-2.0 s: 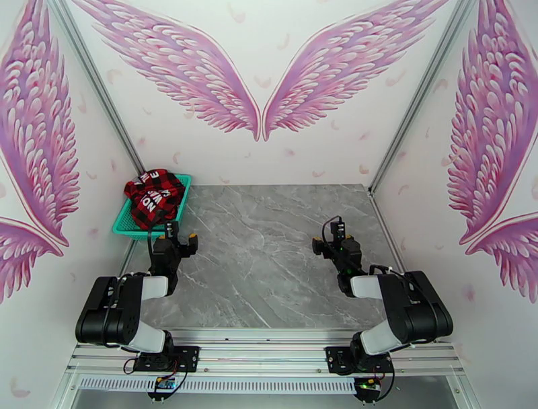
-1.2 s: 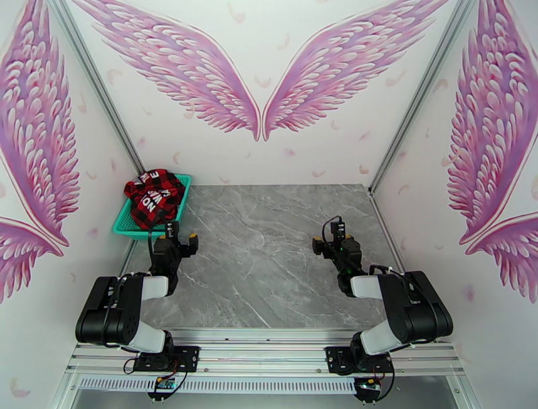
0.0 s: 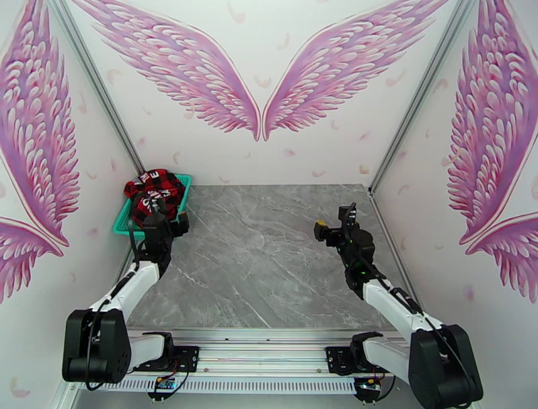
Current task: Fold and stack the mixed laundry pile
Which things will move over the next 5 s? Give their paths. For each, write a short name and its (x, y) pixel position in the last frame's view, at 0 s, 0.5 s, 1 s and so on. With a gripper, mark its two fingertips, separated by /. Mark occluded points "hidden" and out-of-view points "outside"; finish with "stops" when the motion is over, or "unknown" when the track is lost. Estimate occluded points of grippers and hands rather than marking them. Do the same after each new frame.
red and black plaid shirt: (155, 197) (155, 197) (156, 197) (156, 197) (205, 175) (241, 196) (245, 204) (247, 210) (257, 196) (284, 205) (326, 236)
teal plastic basket: (153, 209) (153, 209) (153, 209) (153, 209) (166, 226) (178, 232) stops
white cartoon-print garment: hidden hidden hidden hidden (208, 219) (221, 234) (224, 240) (224, 243) (229, 242) (236, 242) (244, 243)
left gripper: (151, 214)/(184, 213) (136, 189)/(161, 192) (145, 190)/(159, 193) (153, 192)/(157, 194) (206, 139)/(210, 143) (224, 150)/(226, 154) (230, 160)/(232, 164) (230, 165)/(233, 169) (219, 202)/(227, 210) (225, 223)/(236, 236) (244, 230)/(257, 245)
right gripper: (319, 221)/(350, 220) (292, 234)/(311, 227) (285, 237)/(302, 228) (278, 240)/(294, 230) (284, 219)/(303, 214) (284, 222)/(304, 215) (264, 205)/(283, 192) (250, 188)/(261, 178) (256, 160)/(262, 155) (284, 168)/(288, 164) (329, 204)/(333, 202)

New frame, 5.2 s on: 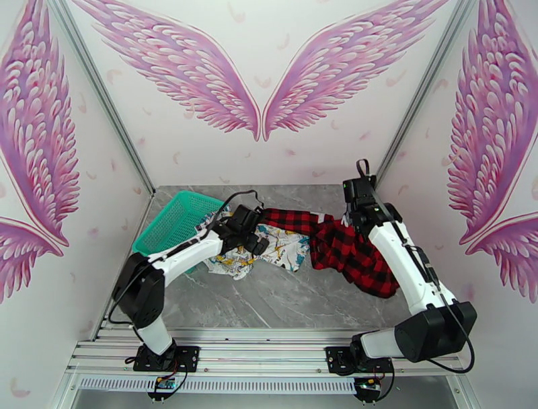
red and black plaid shirt: (343, 248) (345, 251) (343, 251) (340, 251) (337, 251) (335, 252) (335, 251) (316, 248) (286, 245) (274, 243) (274, 243)
teal plastic basket: (180, 231) (180, 231) (180, 231) (185, 233) (190, 234) (192, 235) (180, 233) (162, 222) (156, 213) stops
white cartoon-print garment: (248, 244) (240, 233) (226, 213) (208, 223) (189, 234) (181, 238) (170, 235) (156, 224) (152, 214) stops
left gripper: (251, 232)/(266, 249) (244, 218)/(252, 229) (207, 178)/(211, 182) (206, 195)/(217, 198) (205, 211)/(224, 215) (210, 221)/(230, 227) (207, 225)/(218, 231) (198, 214)/(203, 216) (192, 198)/(204, 201) (224, 211)/(241, 221) (286, 253)/(297, 271)
right gripper: (346, 219)/(351, 217) (338, 226)/(343, 224) (333, 223)/(337, 221) (327, 225)/(332, 223) (322, 227)/(326, 224) (319, 227)/(323, 225) (316, 228)/(321, 225) (294, 219)/(298, 216) (278, 216)/(286, 212) (300, 230)/(315, 230) (324, 236)/(337, 247)

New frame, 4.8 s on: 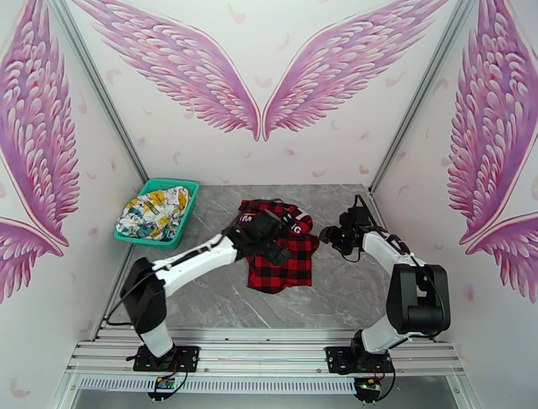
red and black plaid shirt: (274, 243) (274, 243) (273, 241) (272, 236) (268, 236) (254, 236) (254, 236) (271, 222) (272, 236) (275, 244) (275, 243)
left gripper: (276, 244)/(288, 260) (301, 267)/(311, 288) (295, 276)/(301, 284) (262, 238)/(265, 242) (238, 225)/(240, 228) (224, 219)/(225, 223) (222, 221)/(224, 226) (177, 208)/(180, 215) (202, 162)/(203, 167) (227, 197)/(231, 199) (223, 217)/(231, 223)
right gripper: (320, 235)/(335, 245) (328, 238)/(341, 250) (328, 237)/(340, 251) (310, 238)/(324, 254) (307, 235)/(321, 252) (284, 225)/(297, 241) (287, 231)/(291, 235) (346, 179)/(350, 173) (324, 166)/(327, 161) (298, 200)/(302, 198) (291, 226)/(295, 223)

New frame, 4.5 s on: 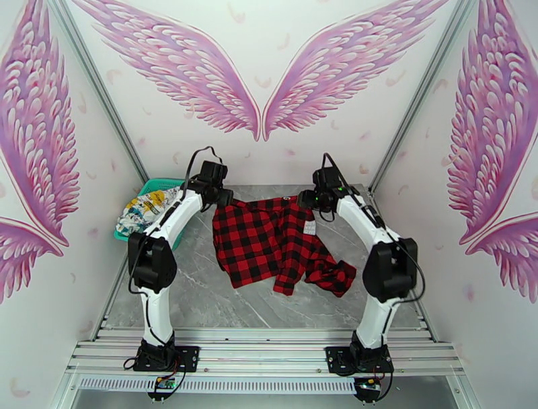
red and black plaid shirt: (275, 244) (275, 243) (275, 242) (280, 235) (277, 239) (275, 235) (273, 231) (274, 216) (278, 183) (281, 149) (279, 185)
left gripper: (227, 197)/(231, 199) (222, 219)/(231, 225) (218, 239)/(231, 248) (217, 242)/(231, 251) (219, 253)/(234, 263) (225, 253)/(235, 260) (231, 253)/(237, 257) (228, 229)/(231, 233) (210, 170)/(214, 175) (193, 112)/(197, 116) (206, 177)/(209, 181)
right gripper: (298, 200)/(302, 198) (290, 228)/(294, 225) (284, 248)/(289, 245) (299, 170)/(304, 168) (297, 199)/(308, 196) (308, 212)/(316, 209) (319, 225)/(324, 221) (330, 211)/(334, 206) (343, 158)/(348, 152) (356, 105)/(362, 99) (344, 180)/(349, 175)

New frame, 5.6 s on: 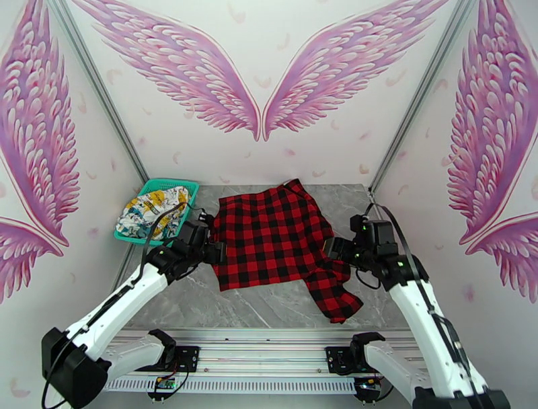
red and black plaid shirt: (280, 246) (280, 246) (273, 248) (268, 251) (269, 252) (269, 252) (270, 251) (270, 248) (270, 245) stops
left gripper: (211, 242)/(225, 251) (228, 237)/(243, 244) (211, 247)/(216, 250) (207, 247)/(212, 251) (210, 238)/(219, 242) (214, 229)/(226, 233) (218, 219)/(231, 224) (218, 212)/(224, 214) (212, 208)/(219, 210) (210, 230)/(222, 237) (214, 249)/(220, 252)
right gripper: (324, 247)/(340, 242) (299, 224)/(314, 223) (281, 234)/(290, 234) (318, 224)/(326, 227) (319, 218)/(328, 222) (317, 213)/(327, 217) (315, 207)/(325, 212) (310, 203)/(317, 208) (319, 200)/(327, 209) (320, 221)/(332, 228) (307, 254)/(317, 259)

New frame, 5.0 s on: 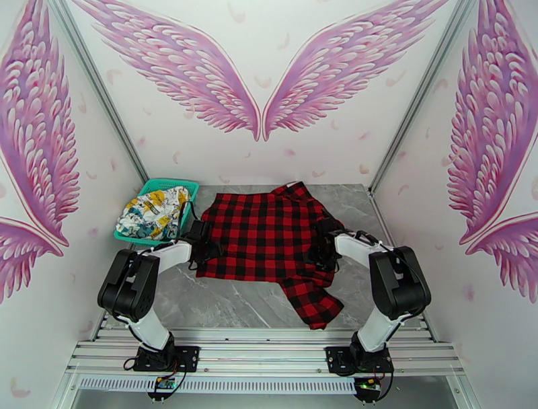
left gripper: (214, 251)/(220, 253) (213, 250)/(219, 252) (222, 208)/(233, 211) (222, 200)/(230, 203) (220, 195)/(228, 196) (211, 209)/(224, 209) (200, 256)/(212, 254) (201, 261)/(209, 257) stops
right gripper: (306, 257)/(316, 261) (313, 267)/(322, 270) (314, 210)/(324, 214) (315, 203)/(324, 210) (317, 198)/(326, 207) (322, 211)/(335, 223) (325, 264)/(339, 277) (318, 271)/(330, 285) (321, 272)/(329, 281) (321, 275)/(327, 281) (316, 279)/(325, 289)

